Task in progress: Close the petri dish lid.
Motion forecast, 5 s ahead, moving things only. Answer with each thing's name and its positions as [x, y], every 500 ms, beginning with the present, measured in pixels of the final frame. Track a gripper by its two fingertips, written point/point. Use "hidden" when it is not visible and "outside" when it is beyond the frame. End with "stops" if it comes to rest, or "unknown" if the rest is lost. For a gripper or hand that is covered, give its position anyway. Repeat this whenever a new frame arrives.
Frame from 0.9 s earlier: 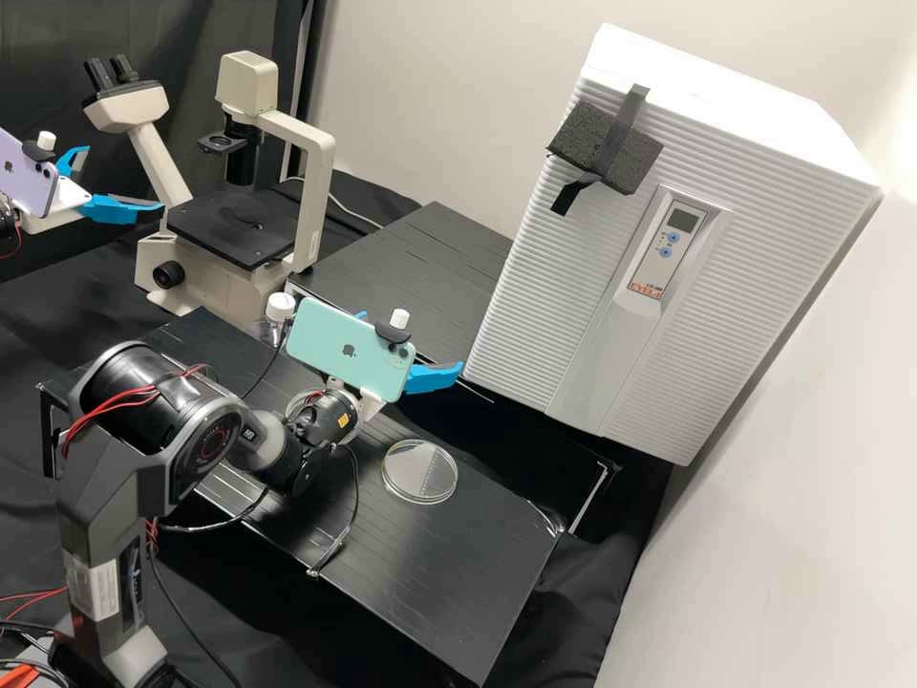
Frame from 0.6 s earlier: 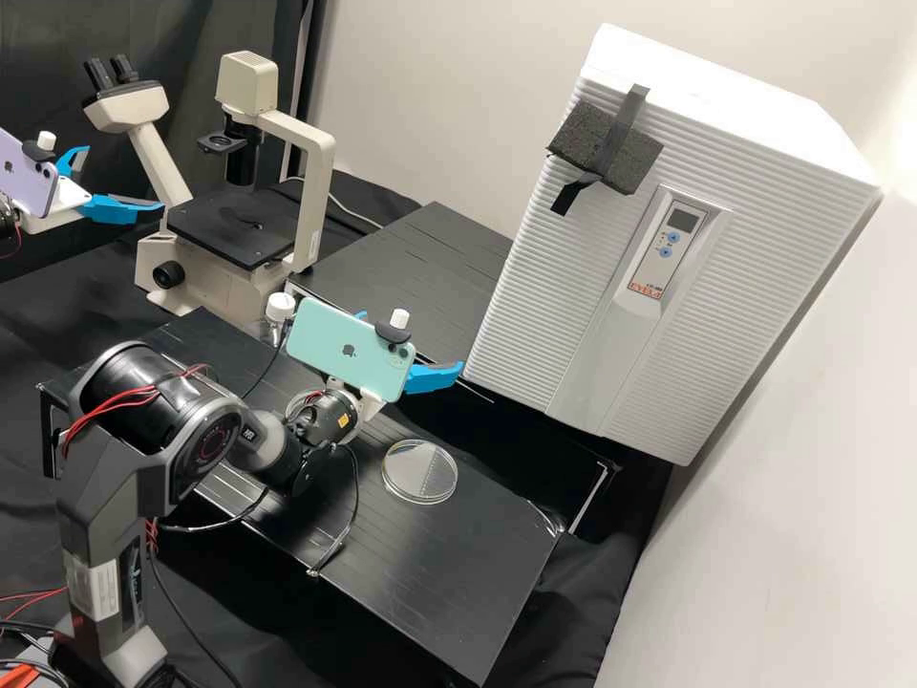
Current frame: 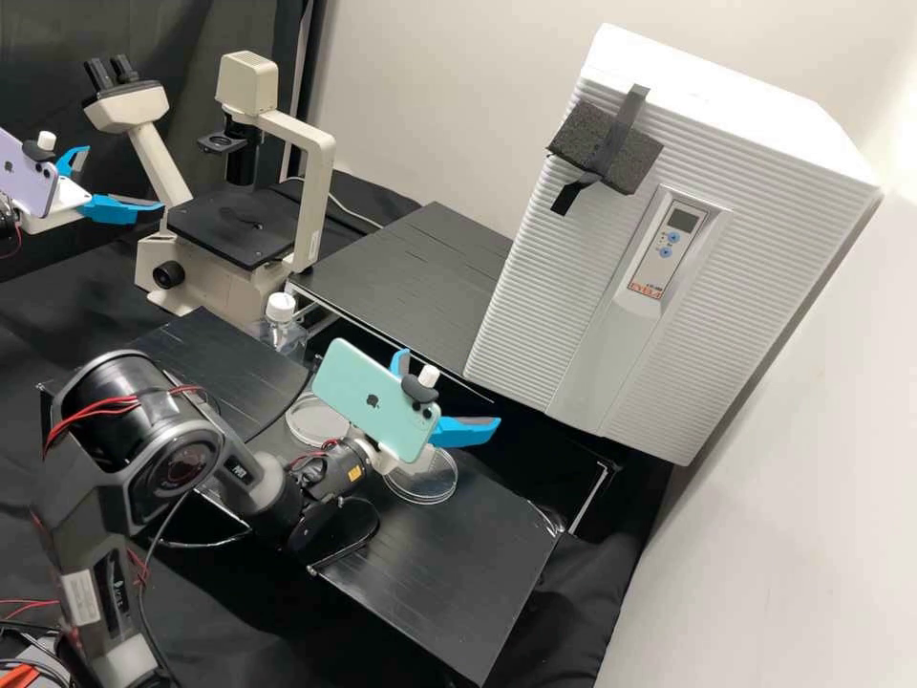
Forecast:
clear petri dish lid: [420, 472] [420, 472] [420, 472] [420, 472] [420, 472] [420, 472] [421, 472] [428, 473] [428, 473] [408, 458] [356, 411]
robot's right gripper: [496, 429]/[411, 361] [490, 484]/[408, 407] [472, 500]/[389, 423] [470, 500]/[386, 426] [475, 500]/[391, 428] [478, 505]/[395, 436] [470, 492]/[409, 442] [469, 492]/[408, 442] [469, 492]/[408, 442] [457, 481]/[396, 422] [396, 392]/[321, 352]

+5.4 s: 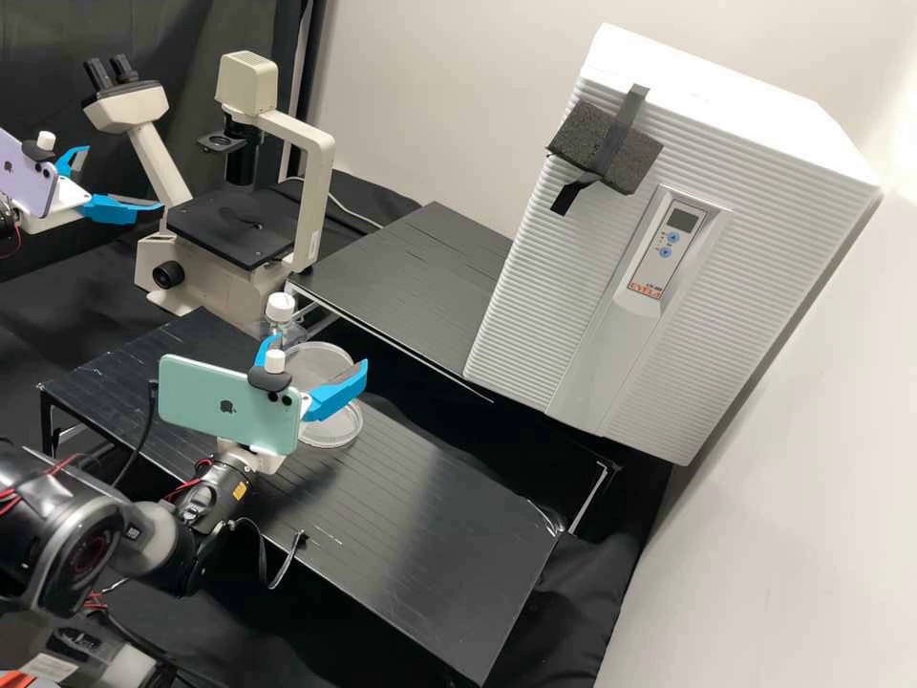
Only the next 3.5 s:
clear petri dish lid: [315, 373] [327, 398] [334, 405] [327, 408] [324, 410] stops
robot's right gripper: [360, 372]/[283, 346] [372, 396]/[299, 372] [381, 405]/[306, 385] [365, 395]/[287, 377] [369, 409]/[292, 391] [388, 424]/[282, 395] [389, 431]/[282, 399] [392, 420]/[282, 375]

